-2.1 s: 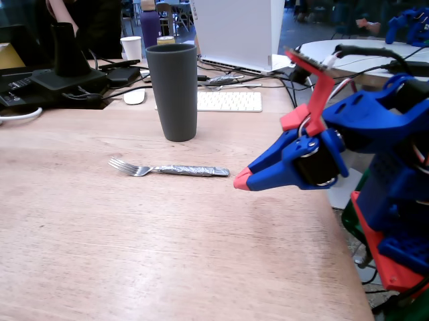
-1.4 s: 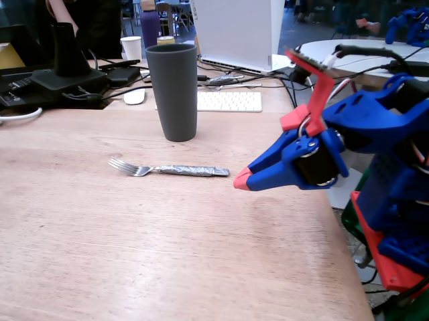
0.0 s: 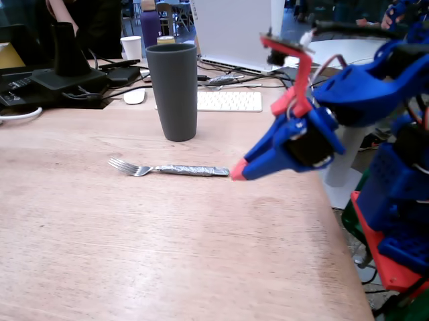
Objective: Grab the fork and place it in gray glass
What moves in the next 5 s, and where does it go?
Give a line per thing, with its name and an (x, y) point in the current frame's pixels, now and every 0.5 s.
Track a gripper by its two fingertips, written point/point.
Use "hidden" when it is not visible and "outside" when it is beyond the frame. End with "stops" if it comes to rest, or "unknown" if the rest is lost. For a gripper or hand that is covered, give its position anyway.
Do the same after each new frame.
silver fork with taped handle: (170, 170) (170, 170) (170, 170) (170, 170) (170, 170) (170, 170) (170, 170) (170, 170) (170, 170) (174, 163) (175, 162)
gripper: (235, 178)/(235, 178) (230, 136)/(230, 136) (219, 101)/(219, 101) (189, 124)/(189, 124) (188, 147)/(188, 147) (181, 148)/(184, 133) (190, 166)/(193, 147) (172, 168)/(177, 149) (179, 170)/(184, 152) (189, 167)/(190, 163) (190, 167)/(191, 164)

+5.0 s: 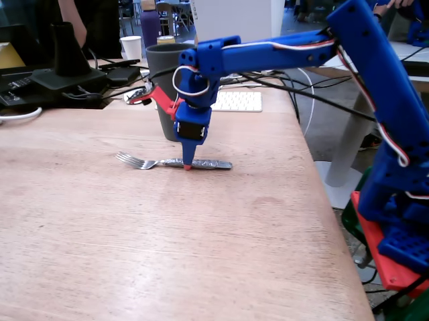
silver fork with taped handle: (175, 162) (195, 140) (191, 114) (185, 44) (179, 9) (175, 5) (160, 12) (153, 44) (163, 76) stops
gripper: (190, 167)/(191, 164) (214, 142)/(214, 138) (214, 131)/(214, 127) (202, 67)/(204, 63) outside outside (148, 13)/(153, 12) (145, 43)/(156, 39) (144, 40)/(157, 36) (153, 8)/(167, 4) (166, 74)/(176, 67)

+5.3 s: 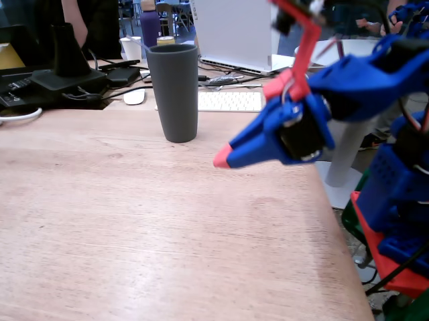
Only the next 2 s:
gripper: (214, 157)/(214, 157) (234, 183)/(234, 183) (237, 187)/(237, 187) stops

